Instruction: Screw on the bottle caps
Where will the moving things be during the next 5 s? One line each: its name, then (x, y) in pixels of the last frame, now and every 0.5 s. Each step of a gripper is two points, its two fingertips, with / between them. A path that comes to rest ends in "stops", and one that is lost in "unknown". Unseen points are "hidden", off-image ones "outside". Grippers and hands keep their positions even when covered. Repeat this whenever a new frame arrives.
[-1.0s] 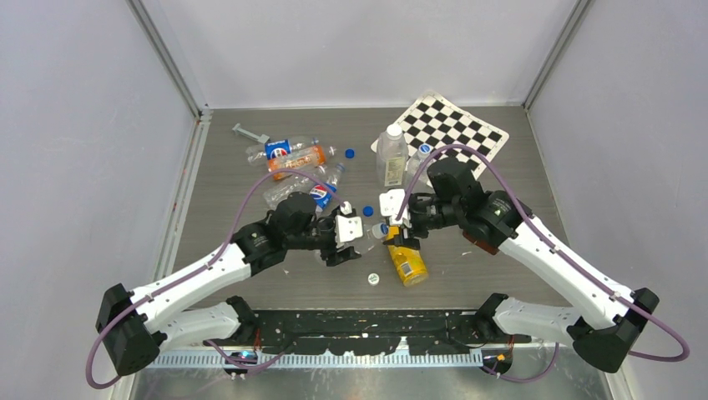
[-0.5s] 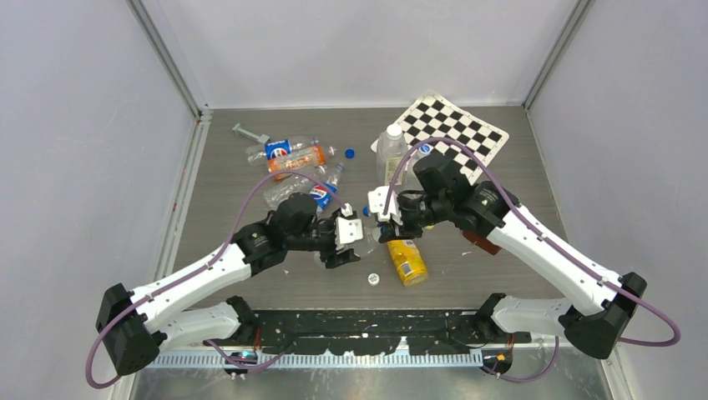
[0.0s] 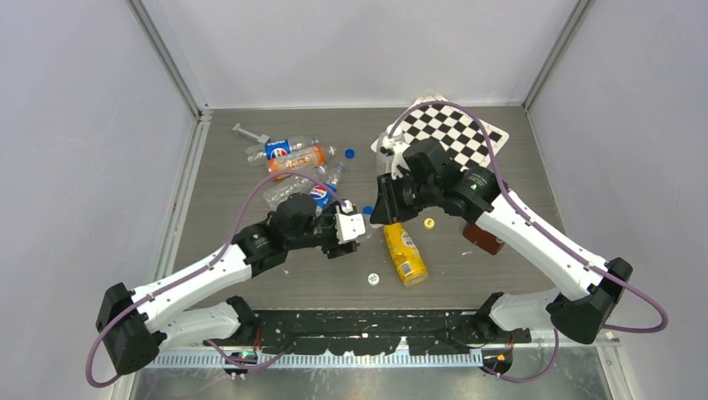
clear bottle with blue-white cap: (347, 235) (349, 235) (352, 247) (353, 252) (351, 247) (348, 239) (344, 223) (344, 222) (349, 220) (396, 201) (441, 187)
robot's left gripper: (354, 218)/(359, 242) (352, 218)/(358, 241) (361, 233)/(363, 257) (363, 240)/(364, 264) (362, 241)/(363, 265) (350, 223)/(355, 245) (345, 204)/(357, 224) (349, 201)/(362, 221) (350, 204)/(363, 224) (337, 190)/(362, 218) (304, 174)/(336, 194)
robot's right gripper: (375, 218)/(383, 215) (377, 206)/(397, 206) (392, 230)/(397, 204) (389, 255)/(384, 231) (386, 248)/(383, 236) (374, 218)/(381, 216) (379, 199)/(400, 198) (365, 194)/(383, 194) (366, 193)/(374, 193) (411, 174)/(423, 173) (449, 162)/(463, 160)

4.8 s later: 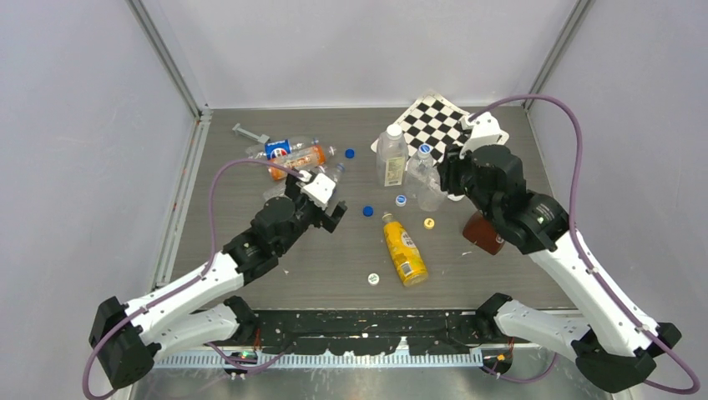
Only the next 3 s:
robot's left gripper: (313, 178)/(343, 200) (299, 172)/(332, 191) (298, 169)/(331, 188) (297, 169)/(330, 188) (298, 169)/(331, 189) (280, 169)/(316, 187) (222, 212)/(258, 221)
robot's right gripper: (442, 165)/(456, 163) (451, 158)/(464, 157) (439, 162)/(451, 161) (435, 162)/(452, 160) (429, 164)/(460, 163) (455, 171)/(488, 169) (492, 199)/(528, 202)

